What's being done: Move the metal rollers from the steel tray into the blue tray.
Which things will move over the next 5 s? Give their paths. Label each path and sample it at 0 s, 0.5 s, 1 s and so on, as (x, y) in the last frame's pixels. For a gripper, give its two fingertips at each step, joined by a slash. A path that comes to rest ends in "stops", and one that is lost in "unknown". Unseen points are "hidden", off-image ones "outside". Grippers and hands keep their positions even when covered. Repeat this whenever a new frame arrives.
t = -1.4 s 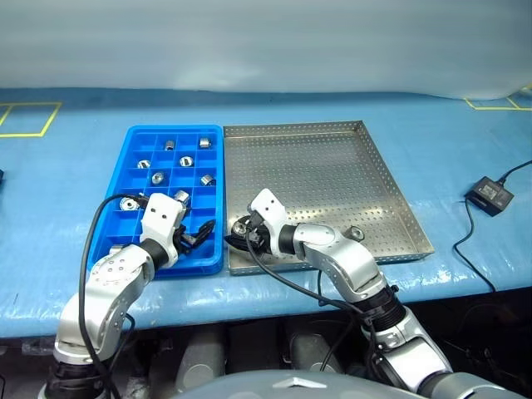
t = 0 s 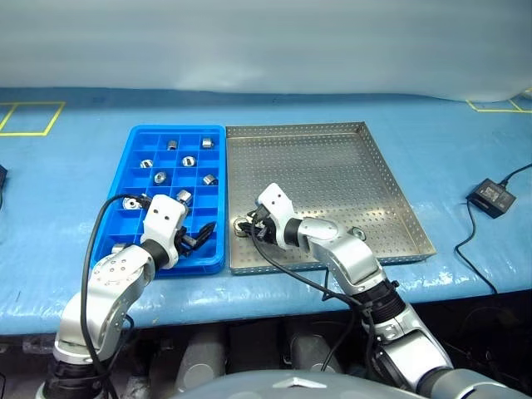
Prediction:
metal roller: (242, 227) (243, 225) (200, 209) (209, 220) (208, 222) (205, 223) (201, 223) (198, 224) (197, 224) hidden hidden
metal roller: (356, 236) (354, 235) (357, 238) (357, 239) (356, 238) (353, 235) (349, 232) (314, 222) (243, 215) (185, 239) (185, 246)
left gripper: (190, 210)/(216, 222) (190, 210)/(215, 222) (158, 213)/(187, 221) (161, 215)/(190, 224) (205, 212)/(229, 224) (255, 211)/(276, 229) (277, 211)/(297, 230) (245, 203)/(267, 219) (185, 197)/(211, 209) (150, 215)/(180, 221) (159, 206)/(189, 214)
right gripper: (238, 225)/(247, 215) (239, 224)/(247, 215) (196, 211)/(206, 199) (199, 219)/(213, 207) (249, 222)/(261, 205) (312, 225)/(319, 209) (337, 232)/(341, 215) (302, 223)/(312, 209) (228, 215)/(244, 203) (174, 237)/(189, 226) (178, 239)/(197, 213)

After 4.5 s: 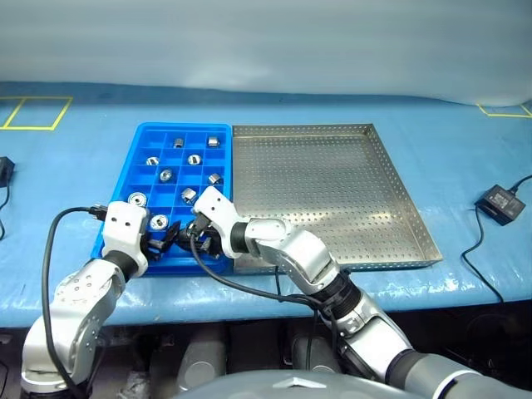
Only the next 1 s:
left gripper: (150, 215)/(180, 221) (159, 206)/(189, 214) (215, 193)/(242, 205)
right gripper: (174, 237)/(189, 226) (178, 239)/(197, 213) (273, 209)/(298, 185)

